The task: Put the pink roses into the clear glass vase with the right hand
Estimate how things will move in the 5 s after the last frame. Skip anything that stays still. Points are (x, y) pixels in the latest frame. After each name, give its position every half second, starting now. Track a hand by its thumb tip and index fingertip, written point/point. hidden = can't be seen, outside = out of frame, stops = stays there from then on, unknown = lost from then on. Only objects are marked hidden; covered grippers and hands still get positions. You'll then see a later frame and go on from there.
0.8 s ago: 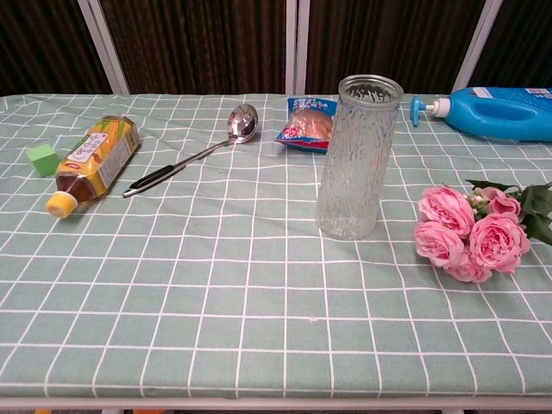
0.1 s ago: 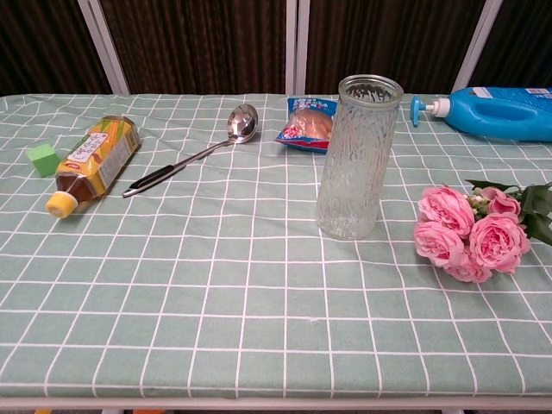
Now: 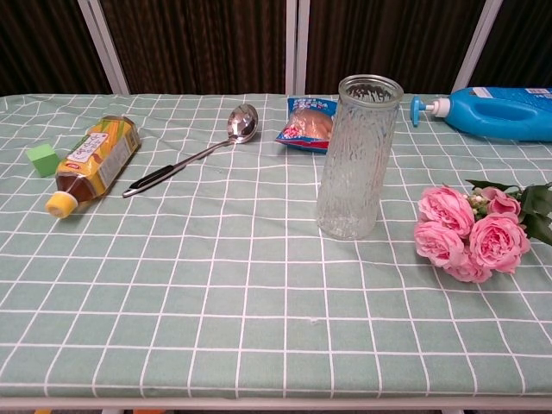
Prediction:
pink rose bouquet: (488, 230) (488, 230) (487, 231) (485, 231) (487, 225) (507, 188) (530, 141) hidden hidden (436, 12) (406, 18)
right robot hand: outside outside (515, 254)/(438, 171) (500, 265)/(418, 188) (507, 251)/(430, 184) (507, 242)/(448, 185) outside outside outside outside outside

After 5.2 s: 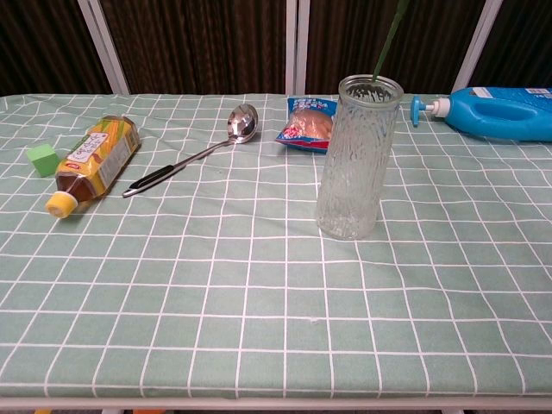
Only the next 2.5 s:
pink rose bouquet: (397, 17) (390, 19) (380, 45) (381, 58) (389, 60) (391, 62)
right robot hand: outside outside (405, 1)/(397, 9) (384, 6)/(390, 19) outside outside

